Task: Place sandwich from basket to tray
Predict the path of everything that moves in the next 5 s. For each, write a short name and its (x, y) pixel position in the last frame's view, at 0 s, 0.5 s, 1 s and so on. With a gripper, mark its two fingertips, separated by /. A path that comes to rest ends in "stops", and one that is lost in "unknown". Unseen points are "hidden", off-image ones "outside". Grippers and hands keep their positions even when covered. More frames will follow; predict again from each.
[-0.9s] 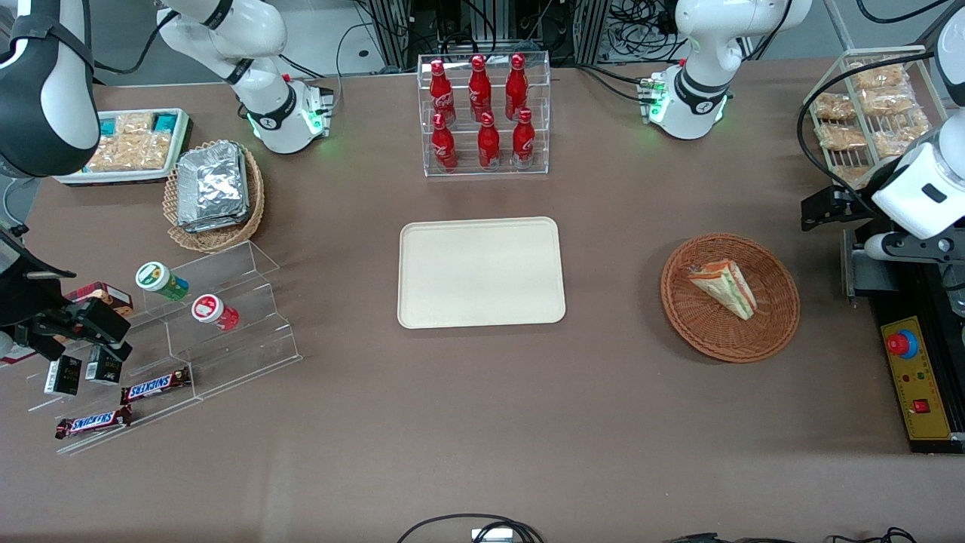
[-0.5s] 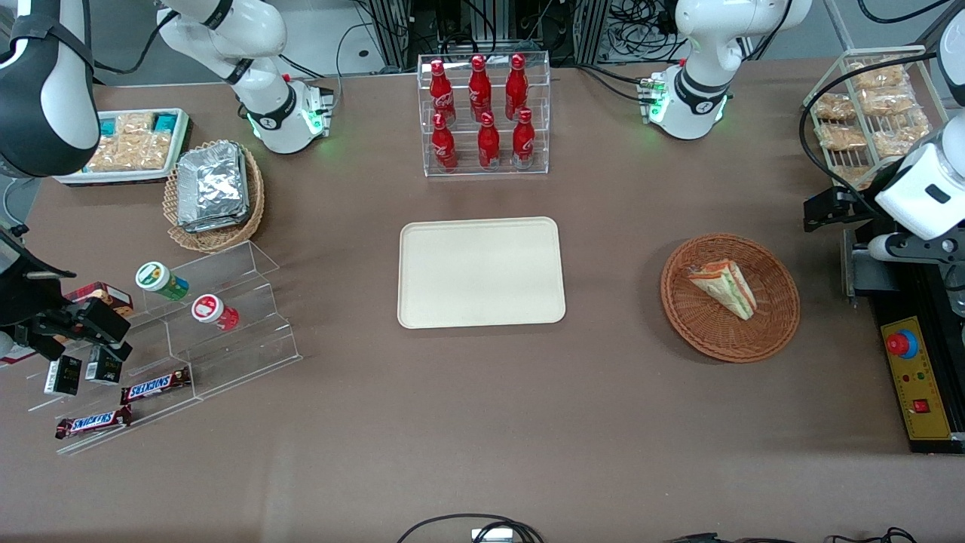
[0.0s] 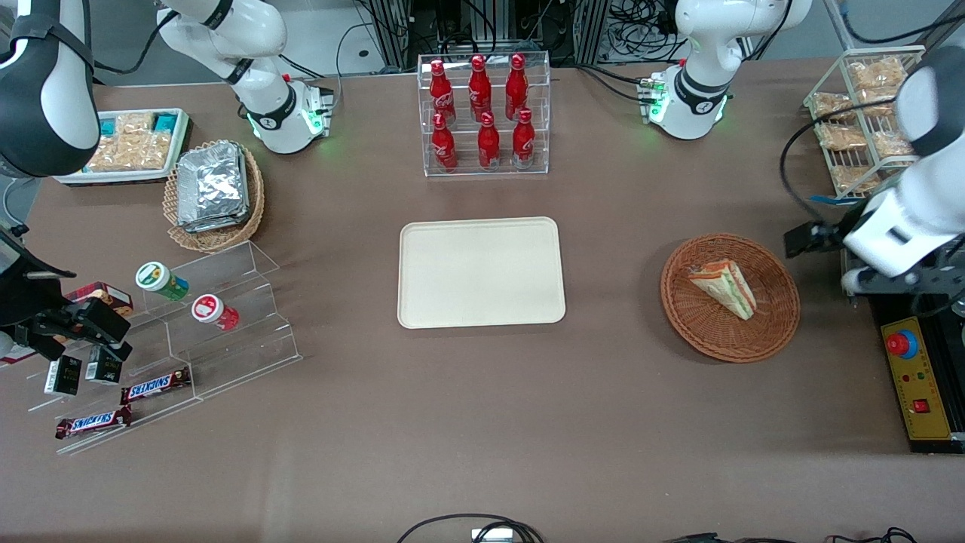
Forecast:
wrapped triangular sandwich: (725, 288) (725, 288) (725, 288) (725, 288) (725, 288) (725, 288) (747, 292) (754, 295) (696, 293) (633, 285) (569, 277)
gripper: (791, 252)/(849, 252) (740, 272)/(785, 262) (730, 277)/(766, 256) (715, 283)/(745, 260) (707, 288)/(735, 265) (712, 284)/(725, 274) (728, 285)/(734, 280) (752, 289)/(760, 284) (684, 278)/(693, 275) (615, 264)/(625, 262) (559, 251)/(569, 252)

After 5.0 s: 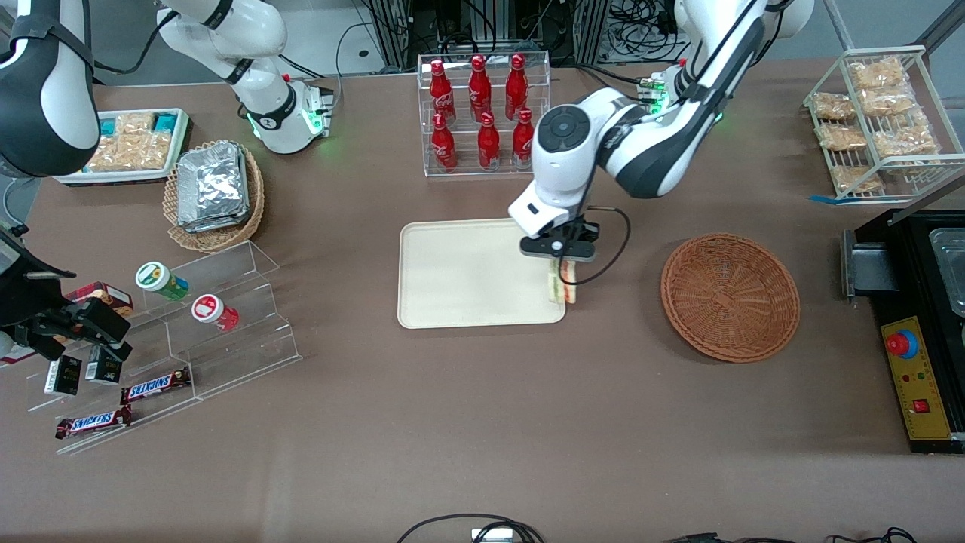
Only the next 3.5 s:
wrapped triangular sandwich: (564, 276) (533, 269) (525, 263) stops
gripper: (556, 251)/(565, 251) (528, 246)/(536, 247) (521, 246)/(528, 247) (507, 244)/(538, 247) (507, 266)/(548, 264) (572, 304)/(616, 289) (629, 308)/(676, 289) (732, 270)/(788, 259)

